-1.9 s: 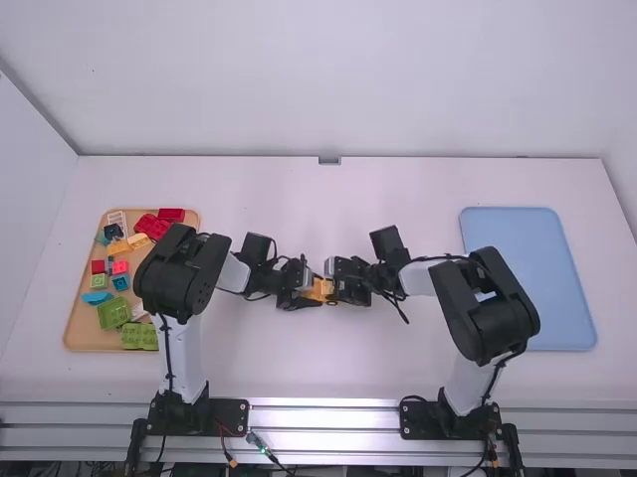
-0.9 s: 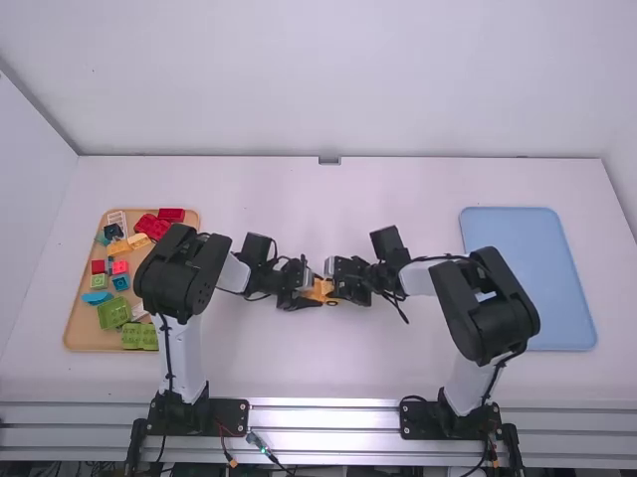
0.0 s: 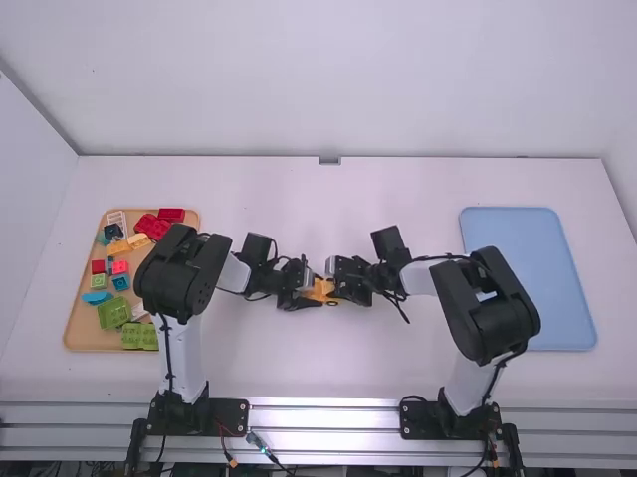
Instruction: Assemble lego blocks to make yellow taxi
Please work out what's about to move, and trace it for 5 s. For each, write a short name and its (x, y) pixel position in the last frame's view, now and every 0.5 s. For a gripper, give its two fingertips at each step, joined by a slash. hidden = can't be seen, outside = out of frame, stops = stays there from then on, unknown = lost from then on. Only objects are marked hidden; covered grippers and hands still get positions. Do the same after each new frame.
robot's left gripper: (323, 281)/(322, 304) (323, 281)/(322, 304) (323, 281)/(322, 304) (323, 281)/(322, 304) (323, 281)/(322, 304) (323, 281)/(322, 304) (323, 281)/(322, 303) (322, 274)/(323, 296) (323, 266)/(323, 301) (301, 270)/(305, 299) (237, 224)/(252, 252)
robot's right gripper: (328, 294)/(329, 283) (329, 294)/(330, 283) (328, 297)/(329, 267) (330, 280)/(330, 280) (330, 286)/(330, 286) (327, 288)/(327, 288) (328, 286)/(328, 286) (325, 275)/(329, 238) (326, 270)/(332, 233) stops

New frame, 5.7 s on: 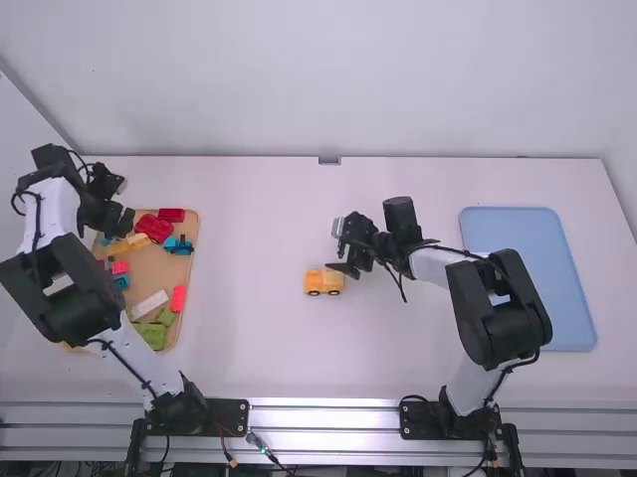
robot's left gripper: (92, 217)/(132, 228) (92, 207)/(126, 226) (116, 226)/(137, 245) (126, 229)/(141, 246) (134, 237)/(143, 250) (135, 240)/(142, 249) stops

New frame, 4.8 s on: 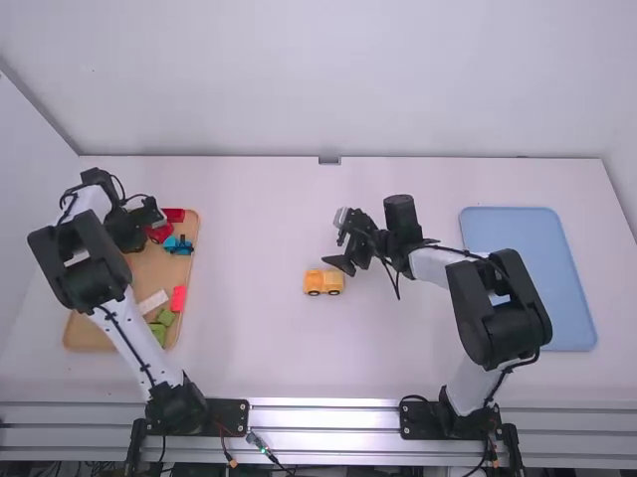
yellow lego brick: hidden hidden (128, 210) (145, 194) hidden hidden hidden hidden hidden hidden hidden
robot's left gripper: (133, 241)/(140, 251) (133, 241)/(138, 247) (127, 228)/(132, 232) (133, 202)/(140, 205) (157, 201)/(163, 205) (205, 192)/(211, 199) (268, 203)/(270, 211) (288, 205)/(291, 213) (304, 208)/(306, 217) (310, 209)/(312, 217) (310, 210)/(313, 218)
robot's right gripper: (323, 258)/(335, 223) (323, 258)/(335, 223) (323, 258)/(335, 223) (321, 250)/(335, 216) (317, 246)/(332, 212) (312, 229)/(329, 199) (318, 219)/(335, 202) (320, 216)/(334, 205) (320, 218)/(330, 207) (321, 217)/(330, 208) (314, 219)/(324, 210)

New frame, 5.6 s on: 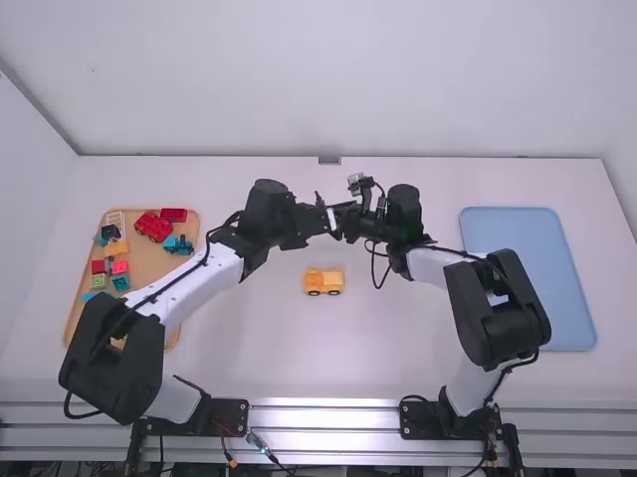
yellow lego brick: hidden hidden hidden hidden (325, 219) (321, 229) (317, 234) (316, 234) (316, 233) (305, 241) (292, 255)
robot's left gripper: (312, 209)/(314, 217) (312, 209)/(315, 217) (312, 209)/(314, 217) (306, 192)/(318, 233) (291, 193)/(303, 234) (300, 212)/(304, 250) (308, 216)/(310, 251) (310, 226)/(311, 244) (311, 231)/(311, 242) (304, 235)/(305, 245) (285, 253)/(287, 263)
robot's right gripper: (313, 216)/(321, 210) (314, 215)/(320, 211) (314, 215)/(319, 211) (317, 216)/(323, 212) (327, 217)/(333, 211) (321, 232)/(323, 222) (318, 241)/(318, 230) (317, 241)/(317, 229) (317, 240)/(317, 229) (316, 253)/(318, 216) (331, 241)/(337, 206)

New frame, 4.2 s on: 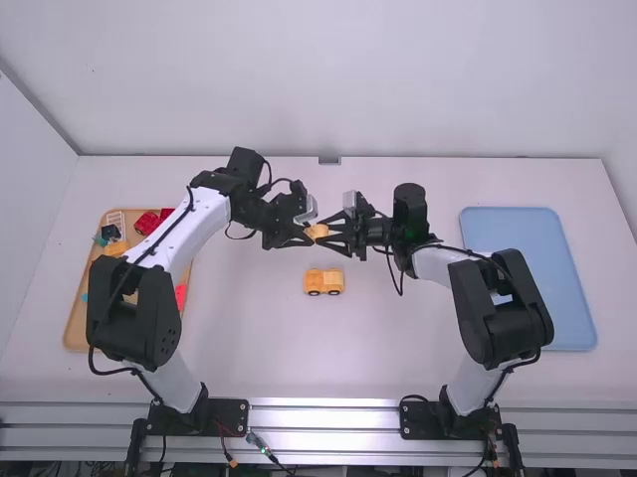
yellow lego brick: (317, 233) (298, 246) (289, 258) (283, 264) hidden hidden hidden hidden hidden (275, 279) (275, 279)
robot's left gripper: (311, 230)/(311, 241) (293, 243)/(295, 253) (278, 261)/(282, 270) (276, 275)/(285, 279) (267, 278)/(278, 275) (282, 278)/(286, 268) (282, 285)/(282, 274) (281, 292)/(281, 268) (271, 299)/(279, 262) (271, 206)/(313, 208) (283, 211)/(297, 249)
robot's right gripper: (317, 241)/(317, 226) (318, 251)/(320, 215) (339, 228)/(353, 202) (343, 219)/(365, 197) (352, 215)/(374, 196) (349, 217)/(370, 198) (349, 217)/(370, 198) (349, 219)/(369, 201) (349, 219)/(369, 201) (350, 218)/(371, 200) (345, 229)/(361, 201)

